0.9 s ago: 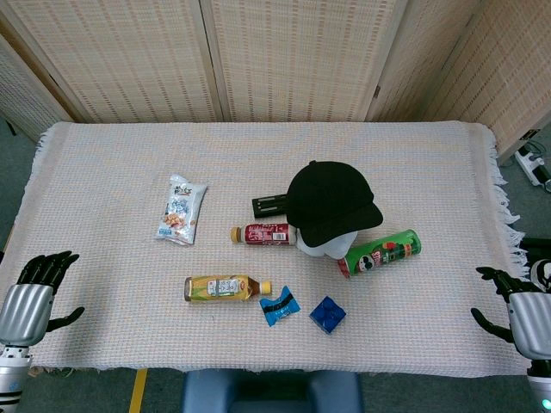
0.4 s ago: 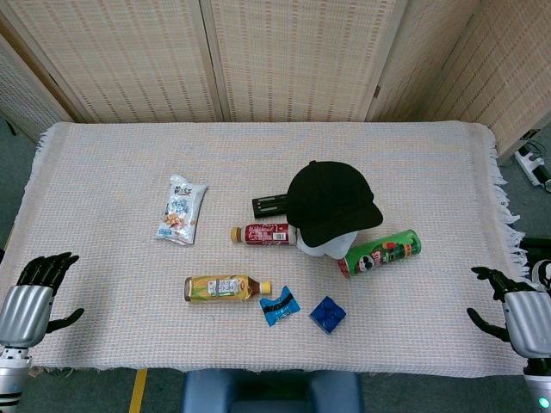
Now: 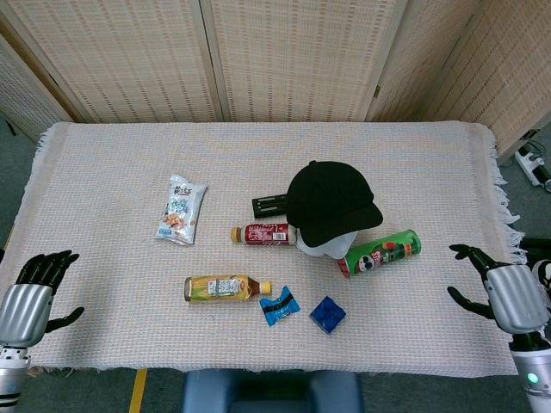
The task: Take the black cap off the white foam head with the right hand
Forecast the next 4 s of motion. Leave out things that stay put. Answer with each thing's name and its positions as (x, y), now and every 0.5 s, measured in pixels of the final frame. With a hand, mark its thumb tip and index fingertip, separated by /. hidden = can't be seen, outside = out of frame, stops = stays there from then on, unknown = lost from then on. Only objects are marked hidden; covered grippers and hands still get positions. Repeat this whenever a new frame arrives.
black cap: (331, 202) (331, 202) (330, 202) (330, 195) (346, 174) (401, 167) (413, 192) (401, 209) (395, 208)
right robot hand: (449, 288)/(449, 247) (398, 252)/(391, 210) (356, 242)/(349, 207) (348, 226)/(343, 199) (367, 204)/(363, 179) (420, 195)/(418, 171) (429, 211)/(427, 188) (412, 225)/(410, 184) (425, 257)/(427, 199)

